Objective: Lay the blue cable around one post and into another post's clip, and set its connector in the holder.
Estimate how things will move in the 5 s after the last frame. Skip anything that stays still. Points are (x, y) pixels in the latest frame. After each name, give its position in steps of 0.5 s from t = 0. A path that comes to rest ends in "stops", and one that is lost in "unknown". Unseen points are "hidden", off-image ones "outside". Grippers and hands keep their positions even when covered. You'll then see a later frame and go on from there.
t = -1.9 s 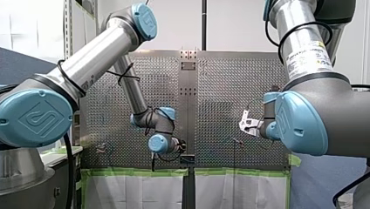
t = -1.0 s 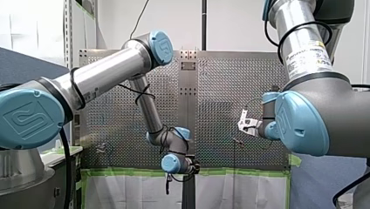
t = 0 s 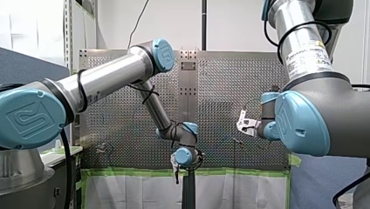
blue cable with connector: (173, 152) (173, 152) (173, 152) (173, 152) (173, 152) (173, 152) (173, 152) (174, 152) (176, 152) (179, 152) (182, 152)
robot's left gripper: (200, 156) (197, 163) (192, 161) (192, 160) (194, 158) (193, 158) (194, 158) (196, 159) (206, 160) (212, 153) (209, 151)
robot's right gripper: (250, 129) (250, 129) (250, 129) (250, 129) (250, 129) (250, 129) (250, 129) (250, 129) (258, 132) (271, 137) (281, 139)

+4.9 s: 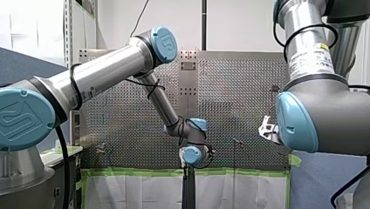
blue cable with connector: (182, 152) (183, 151) (183, 151) (184, 151) (184, 151) (185, 151) (186, 151) (187, 150) (188, 150) stops
robot's left gripper: (210, 151) (208, 152) (209, 152) (210, 155) (212, 161) (213, 159) (216, 155) (218, 153) (221, 149) stops
robot's right gripper: (280, 138) (282, 138) (280, 132) (280, 135) (282, 135) (283, 141) (289, 140) (291, 140) (292, 139) (296, 140) (298, 140)

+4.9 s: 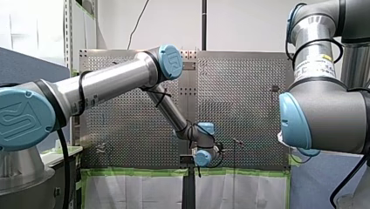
robot's left gripper: (221, 147) (222, 145) (221, 149) (223, 150) (220, 151) (220, 156) (220, 151) (220, 151) (221, 151) (222, 149) (222, 146)
robot's right gripper: (298, 140) (298, 140) (297, 140) (292, 139) (290, 140) (288, 140) (287, 140) (287, 140) (288, 141) (290, 139) (293, 137)

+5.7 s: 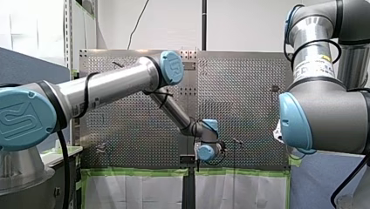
blue cable with connector: (189, 147) (189, 141) (189, 139) (188, 139) (188, 139) (187, 140) (187, 140) (187, 140) (187, 139) (186, 136) (185, 129)
robot's left gripper: (223, 146) (225, 138) (226, 136) (220, 140) (224, 143) (227, 140) (226, 141) (226, 141) (224, 143) (219, 136) (209, 126)
robot's right gripper: (291, 136) (291, 135) (293, 133) (291, 133) (288, 134) (286, 134) (286, 135) (286, 135) (286, 135) (284, 135) (281, 136)

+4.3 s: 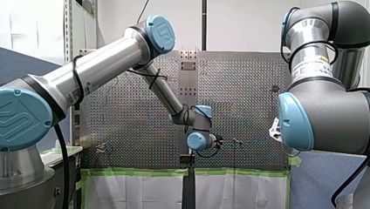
blue cable with connector: (187, 138) (185, 132) (184, 126) (182, 119) (179, 112) (175, 106) (171, 107) (166, 114) (162, 124) stops
robot's left gripper: (220, 141) (214, 130) (201, 122) (195, 116) (188, 106) (183, 98) (175, 94) (168, 111) (162, 121) stops
robot's right gripper: (286, 135) (282, 135) (281, 135) (281, 136) (280, 136) (280, 136) (279, 135) (279, 135) (279, 135) (279, 134) (279, 128)

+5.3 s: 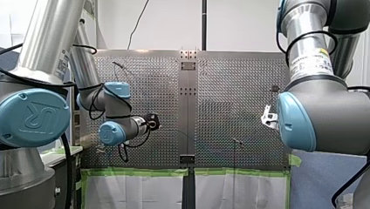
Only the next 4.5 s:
blue cable with connector: (160, 125) (162, 123) (163, 115) (165, 105) (166, 102) (166, 101) (167, 101) (167, 101) stops
robot's right gripper: (276, 122) (272, 115) (271, 102) (277, 80) (283, 84) (283, 84) (283, 83) (282, 86) (278, 92) (277, 90)

